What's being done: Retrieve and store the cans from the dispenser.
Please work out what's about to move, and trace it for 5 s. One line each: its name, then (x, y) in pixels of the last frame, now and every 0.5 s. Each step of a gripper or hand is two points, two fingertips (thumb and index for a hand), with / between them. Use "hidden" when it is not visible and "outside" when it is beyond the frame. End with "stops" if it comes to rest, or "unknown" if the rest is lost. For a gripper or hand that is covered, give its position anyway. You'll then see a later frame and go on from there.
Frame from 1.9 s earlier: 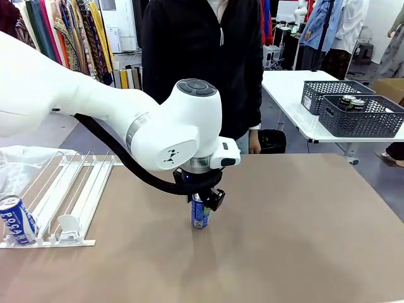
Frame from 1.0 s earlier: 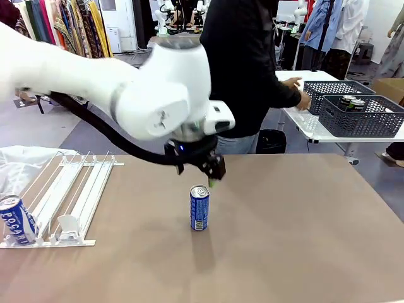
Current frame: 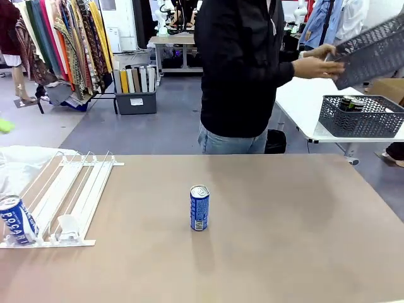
blue drink can: (199, 208) (199, 208) (199, 208) (199, 208) (199, 208) (199, 208) (199, 208) (199, 208) (223, 191) (282, 150) (322, 172)
gray perforated plastic basket: (374, 52) (322, 144) (317, 172) (324, 184) (328, 191) stops
human hand on the left: (342, 64)/(345, 70) (282, 115)/(280, 130) (251, 134)/(249, 146) (229, 144)/(225, 152) (202, 153)/(197, 159) (170, 160)/(165, 168) (183, 150)/(182, 159) (206, 154)/(198, 165) (234, 167)/(219, 180) (284, 133)/(288, 148) (335, 163)/(333, 174)
human hand on the right: (330, 55)/(336, 50) (311, 116)/(321, 112) (295, 136)/(304, 134) (280, 146)/(288, 145) (263, 153)/(270, 155) (244, 157)/(249, 162) (248, 156)/(253, 162) (254, 155)/(259, 161) (261, 155)/(266, 160) outside outside
robot's left gripper: (11, 132)/outside outside outside outside outside outside (13, 188)/outside (28, 201)/outside (32, 215)/outside (28, 214)/outside (23, 217)/(1, 218)

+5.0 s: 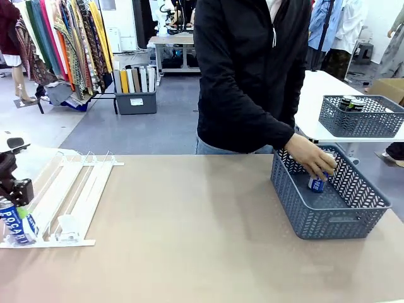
blue drink can: (18, 220) (14, 206) (9, 192) (2, 183) (27, 184) (139, 182) (197, 196) (200, 201) (201, 205) stops
human hand on the left: (335, 163)/(333, 174) (278, 145)/(276, 153) (221, 137)/(218, 143) (171, 159)/(167, 168) (166, 161)/(162, 168) (167, 160)/(163, 168) (173, 159)/(169, 168) (182, 159)/(178, 167) (189, 159)/(185, 167) (201, 152)/(198, 160) (216, 160)/(207, 169)
human hand on the right: outside outside (255, 155)/(260, 161) (243, 155)/(248, 161) (243, 155)/(249, 161) (244, 156)/(249, 161) (246, 155)/(252, 161) (249, 155)/(255, 161) (254, 155)/(259, 161) (256, 155)/(261, 161) (257, 155)/(262, 161)
robot's left gripper: (23, 217)/(1, 218) (23, 214)/(2, 215) (4, 182)/outside outside (8, 176)/outside (159, 180)/(139, 177) (212, 202)/(194, 194) (210, 209)/(193, 201) (211, 206)/(192, 197) (214, 186)/(186, 176) (137, 144)/(109, 145)

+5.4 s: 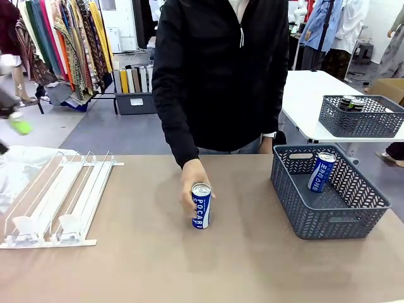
blue drink can: (322, 172) (322, 172) (322, 172) (322, 172) (322, 172) (322, 172) (322, 172) (321, 171) (316, 163) (331, 102) (338, 64)
blue drink can: (201, 206) (293, 146) (304, 181) (304, 181) (304, 181) (304, 181) (304, 181) (304, 179) (301, 171) (330, 108) (349, 67)
gray perforated plastic basket: (328, 191) (328, 191) (328, 191) (328, 191) (328, 191) (328, 191) (328, 191) (327, 189) (321, 178) (341, 109) (349, 65)
human hand on the left: (214, 196)/(194, 209) (298, 131)/(297, 143) (314, 165)/(314, 177) (248, 154)/(244, 161) (194, 153)/(189, 159) (179, 157)/(175, 165) (207, 150)/(204, 157) (256, 137)/(260, 147) (274, 140)/(278, 160) (312, 96)/(317, 105) (344, 63)/(345, 68)
human hand on the right: (260, 154)/(265, 160) outside outside outside (247, 156)/(253, 162) (248, 155)/(254, 160) (272, 150)/(282, 151) (314, 138)/(328, 140) (313, 140)/(329, 140) (309, 86)/(318, 80) (307, 58)/(313, 51)
robot's left gripper: (19, 135)/(1, 154) outside outside stops

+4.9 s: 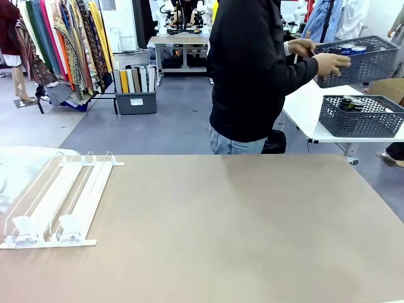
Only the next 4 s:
blue drink can: (344, 60) (316, 81) (322, 93) (329, 97) stops
blue drink can: (355, 62) (325, 83) (331, 96) (338, 100) stops
gray perforated plastic basket: (355, 61) (327, 82) (331, 93) (336, 97) stops
human hand on the left: (349, 59)/(350, 64) (326, 77)/(326, 83) (322, 88)/(319, 97) (306, 104)/(303, 112) (241, 139)/(237, 146) (182, 157)/(177, 165) (164, 161)/(159, 169) (165, 163)/(161, 171) (171, 160)/(167, 168)
human hand on the right: (309, 55)/(316, 48) (297, 68)/(303, 65) outside (293, 93)/(295, 85) (278, 129)/(282, 126) (244, 154)/(248, 158) (236, 156)/(241, 161) (244, 155)/(249, 159) (244, 152)/(248, 155)

